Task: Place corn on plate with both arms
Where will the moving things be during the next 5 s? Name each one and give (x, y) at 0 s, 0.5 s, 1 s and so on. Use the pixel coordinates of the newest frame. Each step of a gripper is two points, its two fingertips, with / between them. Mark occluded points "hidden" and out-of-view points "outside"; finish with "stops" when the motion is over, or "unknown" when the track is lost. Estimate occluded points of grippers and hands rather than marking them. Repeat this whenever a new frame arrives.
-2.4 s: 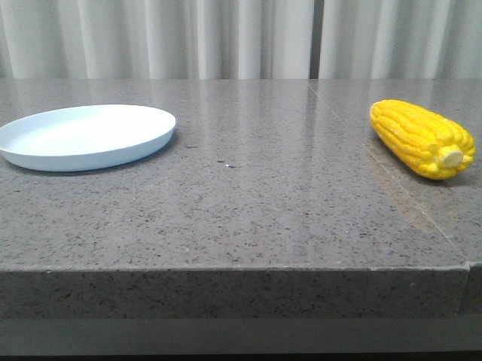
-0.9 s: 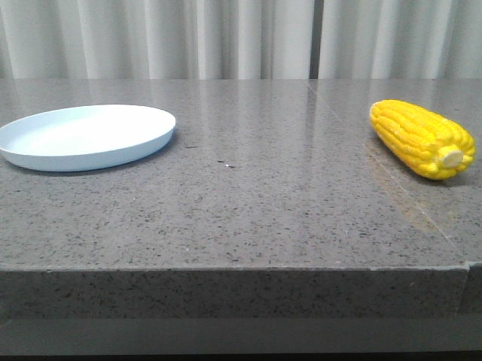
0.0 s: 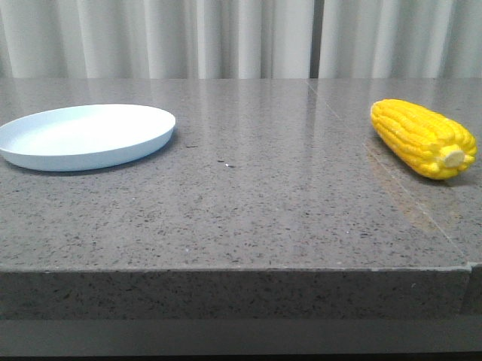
light blue plate: (87, 137) (87, 137) (87, 137) (87, 137) (87, 137) (87, 137) (87, 137) (85, 144) (176, 128) (224, 143) (229, 155)
robot's left gripper: outside outside outside outside outside outside/(2, 47) outside/(37, 126) (9, 124)/(16, 124) (83, 44)/(84, 44) (154, 104)/(166, 103) outside

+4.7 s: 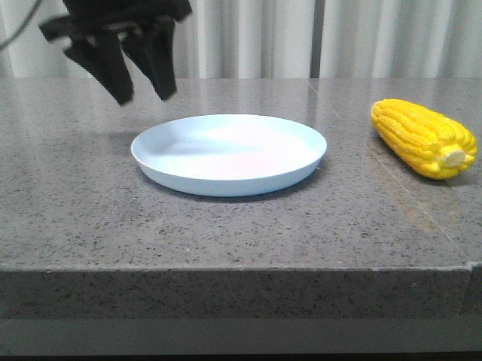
yellow corn cob: (423, 138) (423, 138) (423, 138) (423, 138) (423, 138) (424, 122) (362, 86) (254, 92) (239, 136) (236, 136) (235, 136)
robot's left gripper: (137, 85)/(168, 83) outside outside outside outside stops
robot's right gripper: outside outside outside outside (413, 84)/(479, 94) (390, 156)/(431, 163) (349, 79)/(387, 88) (220, 124)/(260, 126) (212, 146)/(268, 146) outside outside

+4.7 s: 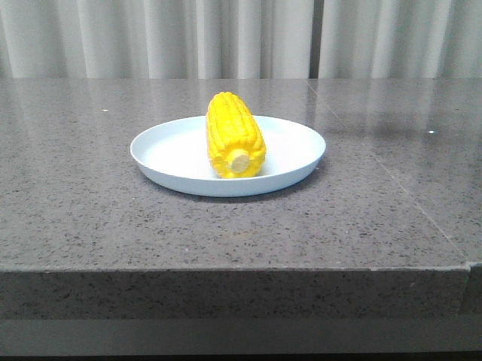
robot's right gripper: outside (423, 8)/(423, 8) outside outside outside stops

